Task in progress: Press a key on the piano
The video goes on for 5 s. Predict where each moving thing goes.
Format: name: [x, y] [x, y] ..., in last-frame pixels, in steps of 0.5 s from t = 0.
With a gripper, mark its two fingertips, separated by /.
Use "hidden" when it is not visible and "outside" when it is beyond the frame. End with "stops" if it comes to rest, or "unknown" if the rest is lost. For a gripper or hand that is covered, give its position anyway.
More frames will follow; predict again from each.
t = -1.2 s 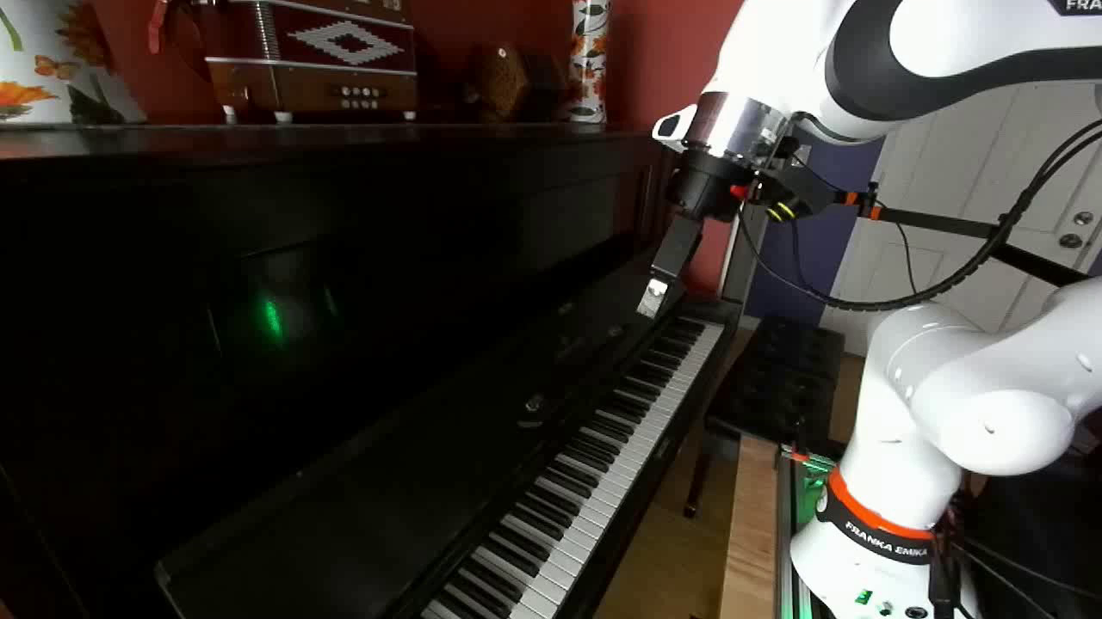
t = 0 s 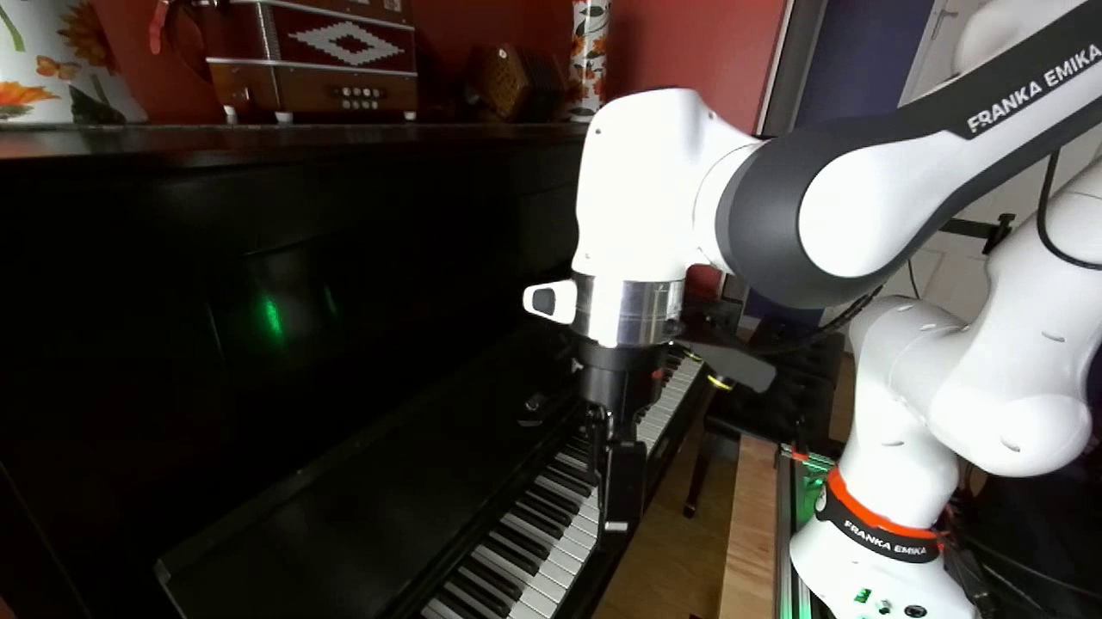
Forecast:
gripper: [594, 479]/[606, 543] [569, 495]/[579, 565] [547, 516]/[553, 588] [491, 549]/outside [476, 576]/[472, 613] [470, 595]/[469, 595] [474, 612]/[474, 613] stops

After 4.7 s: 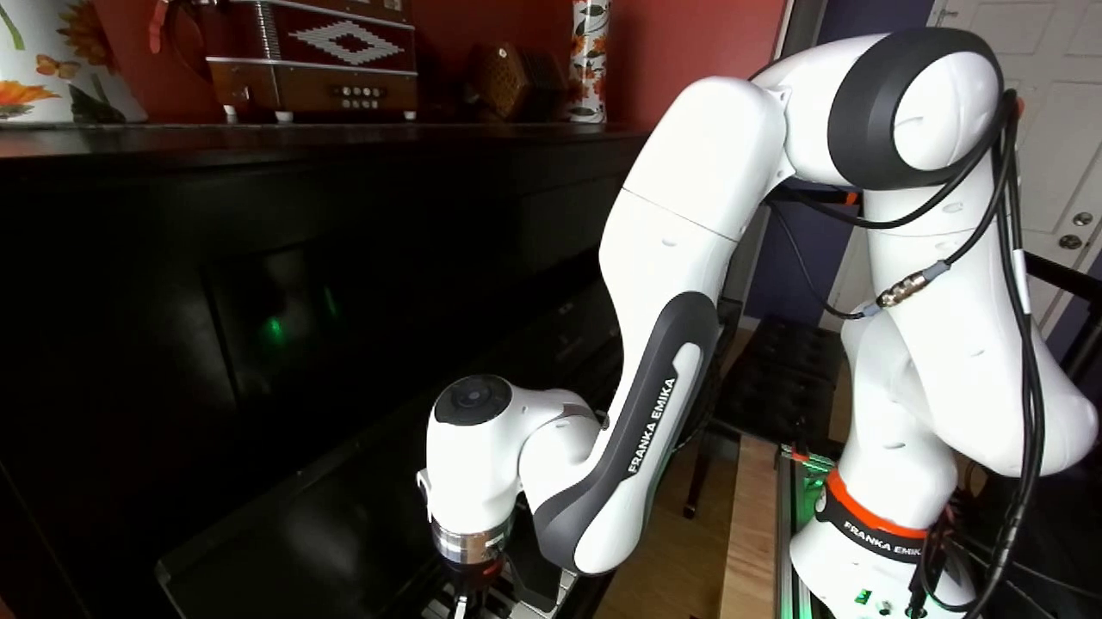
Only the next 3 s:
gripper: outside outside [461, 614]/[460, 617] [468, 586]/outside [468, 547]/outside [491, 500]/[483, 572] [508, 459]/[505, 526]

